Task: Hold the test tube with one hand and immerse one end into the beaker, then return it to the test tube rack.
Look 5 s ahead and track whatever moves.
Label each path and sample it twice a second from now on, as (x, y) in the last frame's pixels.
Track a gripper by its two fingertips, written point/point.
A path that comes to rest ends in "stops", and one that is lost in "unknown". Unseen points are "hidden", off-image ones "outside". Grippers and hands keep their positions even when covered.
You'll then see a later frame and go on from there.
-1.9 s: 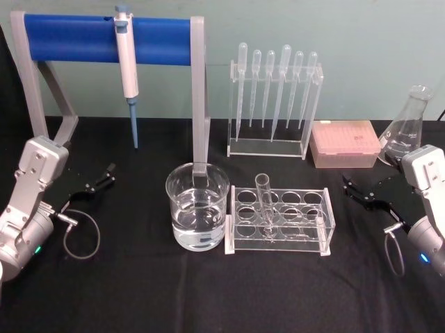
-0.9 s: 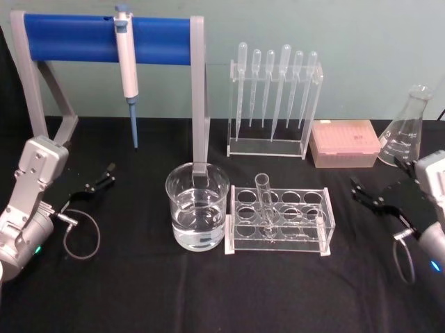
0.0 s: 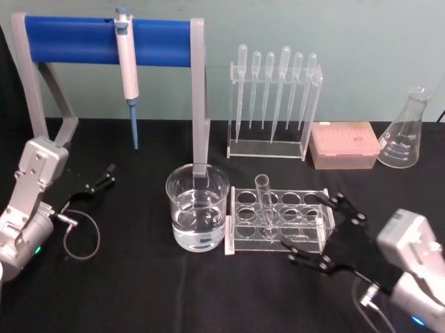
clear glass test tube: (266, 206) (266, 206) (269, 198) (273, 190) (277, 178) (280, 150) stops
robot's right gripper: (282, 240)/(314, 198) (247, 208)/(280, 169) (241, 205)/(264, 178) (253, 192)/(262, 183) (266, 160)/(275, 153) (267, 129)/(277, 122) stops

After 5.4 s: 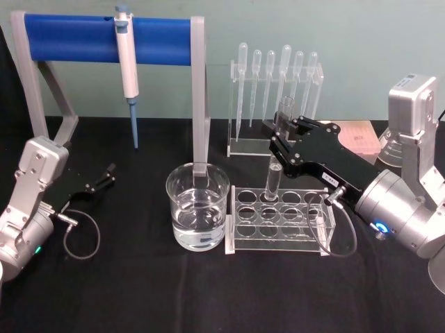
clear glass test tube: (279, 148) (279, 148) (279, 148) (279, 148) (274, 144) (268, 139) (219, 140) (198, 161) (199, 180) stops
robot's right gripper: (266, 129)/(275, 122) (266, 129)/(275, 122) (266, 129)/(275, 122) (266, 129)/(275, 122) (266, 129)/(275, 122) (251, 119)/(260, 111) (192, 110)/(200, 102) (182, 150)/(190, 142) (185, 170)/(193, 162) stops

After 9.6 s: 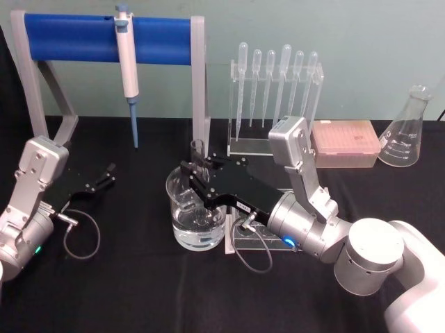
clear glass test tube: (199, 182) (199, 182) (199, 182) (199, 182) (199, 182) (199, 182) (199, 182) (199, 182) (199, 182) (200, 172) (207, 111)
robot's right gripper: (185, 168)/(193, 161) (185, 168)/(193, 161) (185, 168)/(193, 161) (185, 168)/(193, 161) (185, 168)/(193, 161) (185, 168)/(193, 161) (185, 168)/(193, 161) (185, 168)/(193, 161) (185, 168)/(193, 161) (185, 154)/(193, 146) (190, 90)/(200, 81)

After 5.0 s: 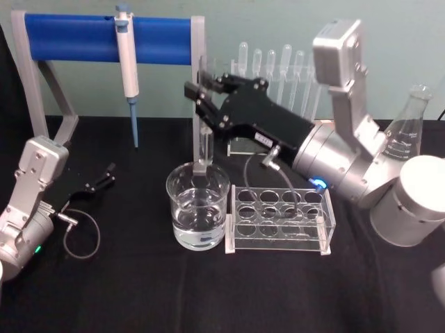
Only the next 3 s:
clear glass test tube: (207, 111) (264, 120) (275, 156) (275, 172) (270, 187) (265, 194) (264, 195)
robot's right gripper: (190, 90)/(200, 81) (251, 102)/(261, 94) (265, 141)/(275, 134) (262, 154)/(271, 147) (257, 171)/(266, 164) (245, 188)/(263, 173) (279, 216)/(315, 188)

